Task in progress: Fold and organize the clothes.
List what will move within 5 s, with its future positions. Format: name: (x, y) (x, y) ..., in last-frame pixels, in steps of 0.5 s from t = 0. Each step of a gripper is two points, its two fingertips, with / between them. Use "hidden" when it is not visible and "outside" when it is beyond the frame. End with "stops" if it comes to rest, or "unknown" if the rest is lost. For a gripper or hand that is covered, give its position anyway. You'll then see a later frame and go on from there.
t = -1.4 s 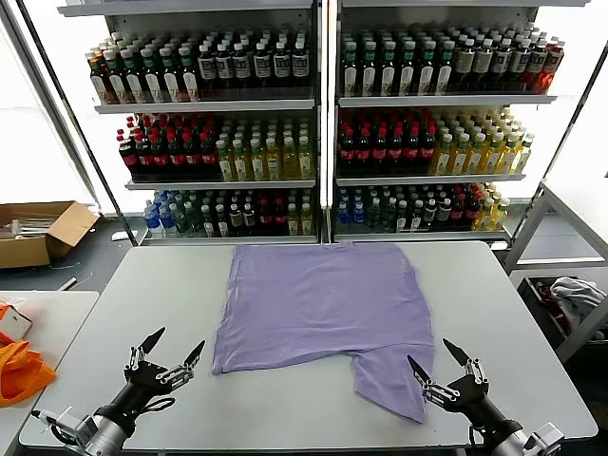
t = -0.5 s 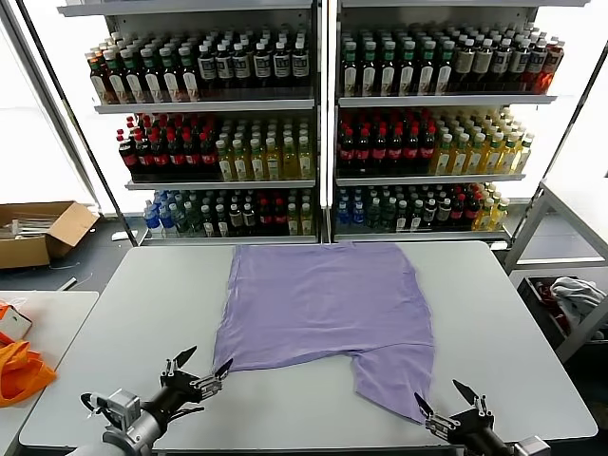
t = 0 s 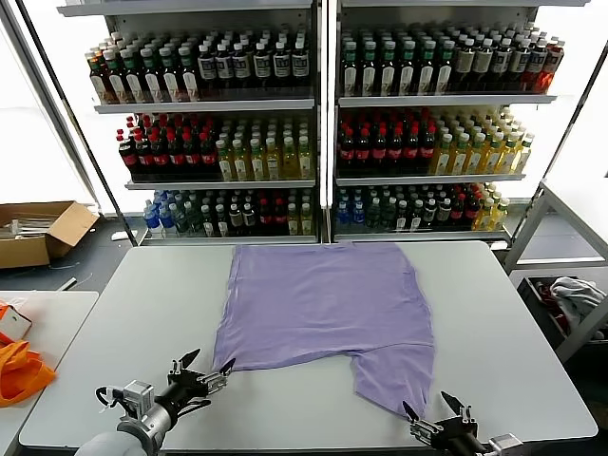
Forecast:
purple T-shirt: (332, 312) (331, 314) (330, 316) (330, 318) (325, 334) (322, 343) (320, 329) (319, 318) stops
robot's left gripper: (203, 350)/(236, 358) (222, 359)/(239, 363) (231, 364)/(233, 364) (226, 364)/(228, 364) (213, 381)/(215, 381) (206, 397)/(209, 397) (206, 366)/(208, 367) (212, 335)/(214, 336) (201, 320)/(217, 325) (197, 339)/(232, 349) (203, 348)/(229, 354)
robot's right gripper: (430, 403)/(398, 411) (410, 410)/(401, 412) (403, 410)/(400, 410) (403, 424)/(400, 425) (410, 445)/(407, 447) (413, 425)/(410, 427) (418, 358)/(415, 359) (416, 315)/(414, 315) (414, 308)/(396, 313) (434, 333)/(400, 340) (427, 353)/(402, 357)

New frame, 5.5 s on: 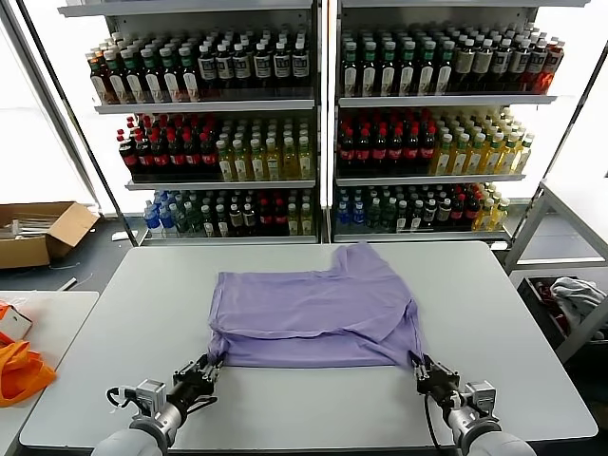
purple T-shirt: (319, 316) (319, 334) (319, 351) (319, 365) stops
robot's left gripper: (218, 354)/(225, 355) (217, 367)/(219, 367) (205, 398)/(208, 398) (173, 394)/(199, 400) (179, 347)/(214, 359) (199, 310)/(229, 320) (204, 299)/(232, 306) (214, 311)/(230, 316) (224, 317)/(226, 318) (220, 303)/(222, 304) (216, 300)/(218, 301)
robot's right gripper: (415, 360)/(411, 360) (415, 381)/(412, 382) (424, 415)/(420, 415) (455, 381)/(430, 385) (448, 312)/(413, 317) (413, 283)/(383, 287) (392, 278)/(365, 282) (376, 280)/(357, 284) (366, 282)/(363, 283) (371, 270)/(369, 270) (392, 282)/(389, 283)

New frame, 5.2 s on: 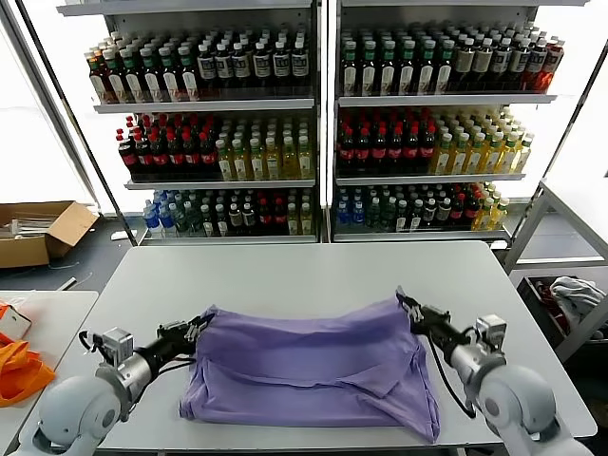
purple T-shirt: (315, 371) (317, 380) (318, 386) (319, 386) (320, 386) (308, 383) (230, 370) (231, 366) (254, 372) (259, 373) (259, 373)
robot's left gripper: (213, 315)/(215, 316) (207, 352)/(212, 354) (181, 349)/(209, 357) (182, 372)/(215, 372) (203, 381)/(213, 381) (199, 371)/(202, 371) (112, 322)/(115, 322) (178, 313)/(181, 314) (248, 334)/(250, 334) (285, 348)/(298, 351) (274, 345)/(308, 353)
robot's right gripper: (398, 310)/(396, 310) (408, 350)/(402, 351) (455, 327)/(425, 330) (474, 334)/(434, 338) (483, 331)/(442, 335) (486, 328)/(445, 331) (488, 326)/(447, 329) (484, 330)/(443, 332) (480, 340)/(438, 341) (476, 345)/(434, 347) (471, 343)/(429, 346)

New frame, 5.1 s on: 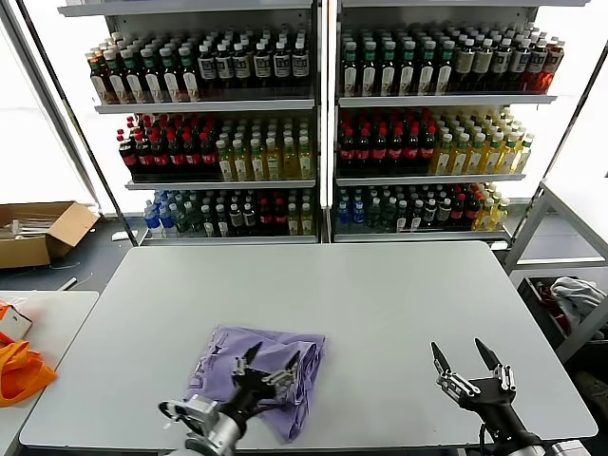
purple T-shirt: (259, 373) (259, 373) (261, 374) (250, 370) (170, 352) (174, 343) (233, 343) (279, 341) (295, 339) (294, 339) (300, 341)
robot's left gripper: (263, 342)/(298, 350) (190, 339)/(225, 345) (202, 350)/(230, 353) (226, 353)/(234, 354) (150, 328)/(153, 327) (83, 296)/(86, 295) (249, 325)/(252, 325) (329, 317)/(340, 316) (308, 298)/(335, 295) (274, 299)/(304, 296) (269, 299)/(298, 295)
robot's right gripper: (470, 343)/(429, 346) (466, 341)/(425, 344) (465, 340)/(425, 344) (462, 338)/(421, 342) (460, 336)/(420, 340) (460, 337)/(420, 341) (466, 345)/(425, 349) (464, 351)/(424, 354) (419, 342)/(384, 343) (356, 341)/(329, 343) (343, 344)/(336, 345)

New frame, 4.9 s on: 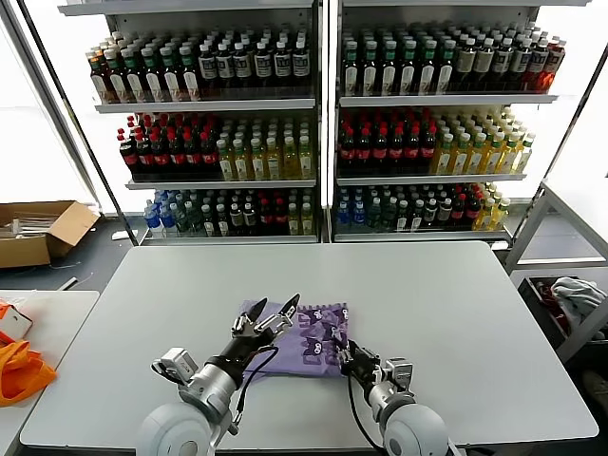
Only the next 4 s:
purple T-shirt: (293, 340) (329, 344) (349, 344) stops
robot's left gripper: (270, 299)/(299, 296) (268, 300)/(296, 295) (270, 301)/(298, 295) (262, 303)/(291, 297) (257, 300)/(285, 294) (229, 295)/(259, 290) (177, 286)/(214, 284) (150, 292)/(193, 294) (147, 297)/(190, 301)
robot's right gripper: (343, 343)/(332, 344) (376, 341)/(373, 342) (418, 312)/(396, 318) (361, 321)/(327, 330) (345, 322)/(310, 332) (421, 294)/(382, 300) (479, 317)/(437, 319) (485, 332)/(441, 336) (492, 334)/(448, 338)

